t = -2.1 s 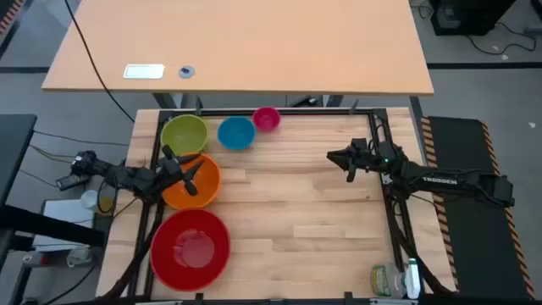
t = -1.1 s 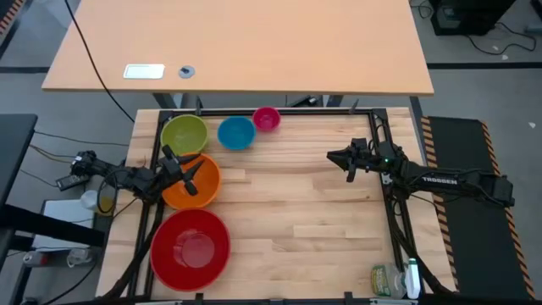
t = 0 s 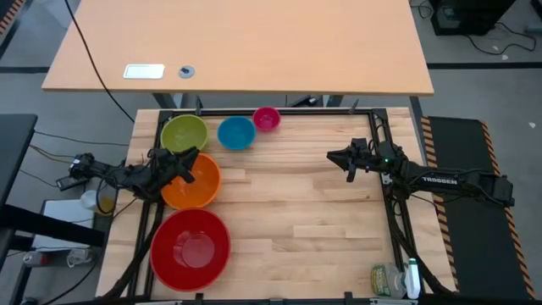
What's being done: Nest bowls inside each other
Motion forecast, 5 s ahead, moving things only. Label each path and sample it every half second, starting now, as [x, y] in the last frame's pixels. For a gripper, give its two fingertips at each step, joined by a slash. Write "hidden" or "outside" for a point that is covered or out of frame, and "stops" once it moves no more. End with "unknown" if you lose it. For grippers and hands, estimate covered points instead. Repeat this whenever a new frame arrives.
red bowl: [190, 249] [190, 249] [190, 249] [190, 249] [190, 249] [190, 249] [190, 249] [190, 249] [190, 253] [189, 258] [189, 264]
orange bowl: [190, 180] [190, 180] [190, 180] [190, 180] [190, 180] [190, 180] [192, 180] [201, 178] [211, 177] [220, 180] [229, 182]
robot's left gripper: [196, 147]/[199, 150] [196, 147]/[195, 146] [194, 145]/[193, 145] [188, 139]/[187, 141] [195, 159]/[196, 164] [198, 163]/[199, 169] [196, 158]/[198, 164] [196, 158]/[198, 163] [196, 156]/[197, 162] [192, 147]/[194, 156] [199, 154]/[206, 164]
robot's right gripper: [327, 155]/[327, 153] [345, 123]/[346, 122] [346, 119]/[345, 119] [290, 132]/[291, 130] [240, 162]/[241, 160] [215, 179]/[221, 174] [215, 178]/[224, 174] [228, 181]/[234, 179] [231, 176]/[231, 176] [238, 160]/[238, 160] [255, 163]/[255, 163]

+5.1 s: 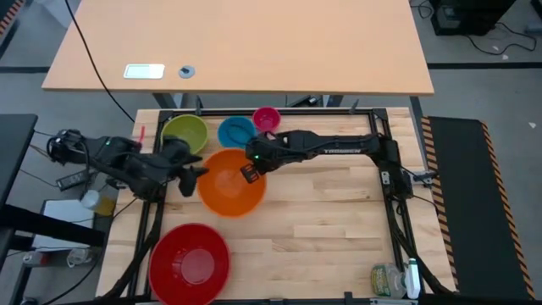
red bowl: [189, 265] [189, 266] [189, 267] [192, 266] [200, 265] [208, 263] [213, 263] stops
orange bowl: [231, 182] [227, 220] [219, 252] [211, 265] [211, 263] [210, 261] [211, 260] stops
robot's left gripper: [203, 160]/[209, 170] [198, 200]/[204, 212] [200, 216]/[202, 229] [196, 228]/[194, 242] [195, 227]/[193, 240] [195, 226]/[194, 239] [194, 219]/[194, 233] [190, 175]/[199, 186] [187, 166]/[196, 175] [188, 143]/[197, 146] [168, 131]/[179, 130]
robot's right gripper: [255, 167]/[256, 167] [249, 202]/[249, 202] [238, 221]/[238, 221] [212, 235]/[212, 235] [208, 230]/[208, 229] [214, 232]/[215, 228] [218, 227]/[220, 218] [242, 189]/[246, 179] [253, 170]/[256, 161] [273, 160]/[276, 154] [274, 166]/[275, 159]

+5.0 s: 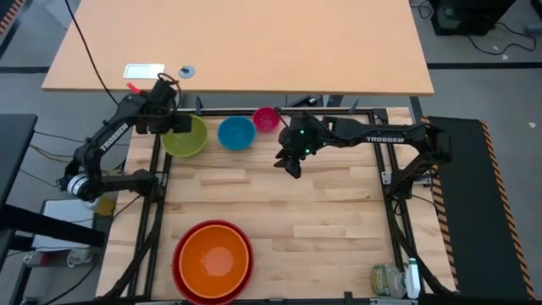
green bowl: [184, 136] [184, 136] [184, 136] [186, 135] [189, 133] [201, 138] [209, 194] [207, 247] [211, 264] stops
robot's left gripper: [168, 130]/[179, 130] [158, 148]/[169, 147] [162, 152]/[172, 150] [170, 151]/[171, 151] [167, 137]/[168, 137] [180, 135]/[180, 136] [194, 178]/[194, 179] [197, 229]/[197, 230] [202, 235]/[202, 237] [207, 238]/[209, 243] [217, 231]/[223, 242]
robot's right gripper: [274, 166]/[276, 159] [272, 170]/[273, 163] [272, 172]/[272, 165] [272, 172]/[272, 165] [272, 172]/[272, 165] [269, 159]/[270, 153] [270, 151]/[272, 145] [269, 147]/[272, 141] [266, 145]/[269, 139] [266, 154]/[267, 147] [269, 158]/[270, 152]

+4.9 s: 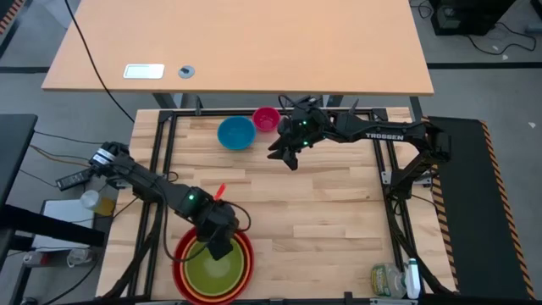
blue bowl: [236, 133] [236, 133] [236, 133] [236, 133] [236, 133] [237, 136] [238, 143] [241, 152] [231, 207] [218, 258] [215, 268]
robot's left gripper: [214, 235]/[220, 245] [233, 190]/[239, 197] [229, 153]/[236, 156] [218, 135]/[226, 134] [216, 138]/[227, 136] [218, 143]/[226, 142] [223, 142]/[224, 142] [227, 143]/[228, 143] [224, 195]/[224, 195] [209, 246]/[210, 246] [207, 250]/[208, 251]
robot's right gripper: [268, 157]/[269, 151] [273, 164]/[273, 157] [282, 165]/[283, 159] [281, 160]/[282, 154] [278, 151]/[279, 145] [277, 152]/[278, 146] [277, 152]/[278, 146] [278, 152]/[278, 147] [275, 150]/[275, 144] stops

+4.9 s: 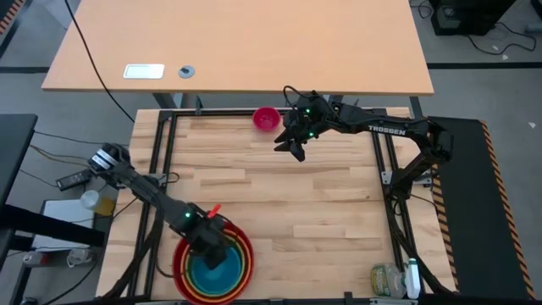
robot's left gripper: [206, 250]/[207, 251] [201, 248]/[206, 253] [203, 235]/[209, 244] [230, 188]/[234, 194] [247, 130]/[253, 130] [254, 121]/[263, 119] [256, 125]/[262, 128] [267, 119]/[271, 125] [265, 121]/[270, 132] [265, 123]/[268, 132] [266, 127]/[268, 131]
robot's right gripper: [275, 150]/[275, 143] [275, 151]/[275, 145] [274, 155]/[274, 148] [279, 156]/[280, 150] [286, 151]/[289, 144] [283, 152]/[285, 146] [291, 142]/[294, 136] [296, 136]/[299, 130] [295, 137]/[297, 131] [293, 139]/[296, 133] [292, 142]/[295, 135]

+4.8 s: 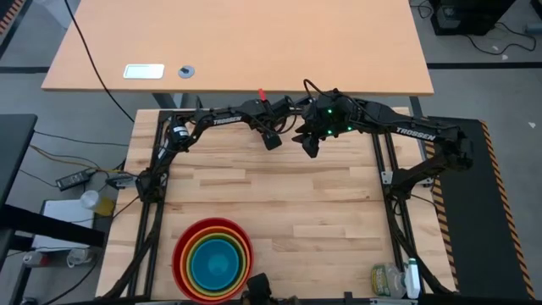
small pink bowl: hidden hidden [257, 130] [260, 135] [255, 160] [241, 210] [229, 245] [220, 265] [218, 263] [217, 262] [217, 258]
robot's left gripper: [265, 125]/[269, 132] [267, 129]/[267, 129] [264, 135]/[264, 135] [262, 137]/[262, 137] [252, 151]/[252, 151] [241, 200]/[241, 200] [209, 259]/[209, 259] [215, 268]/[215, 268] [217, 265]/[219, 274] [238, 238]/[241, 255] [229, 164]/[235, 172]
robot's right gripper: [292, 140]/[295, 133] [293, 140]/[296, 133] [296, 137]/[298, 130] [310, 126]/[313, 119] [311, 126]/[314, 120] [304, 124]/[306, 118] [290, 134]/[291, 128] [287, 140]/[289, 134] [287, 142]/[288, 136] [288, 141]/[289, 136] [305, 123]/[306, 115]

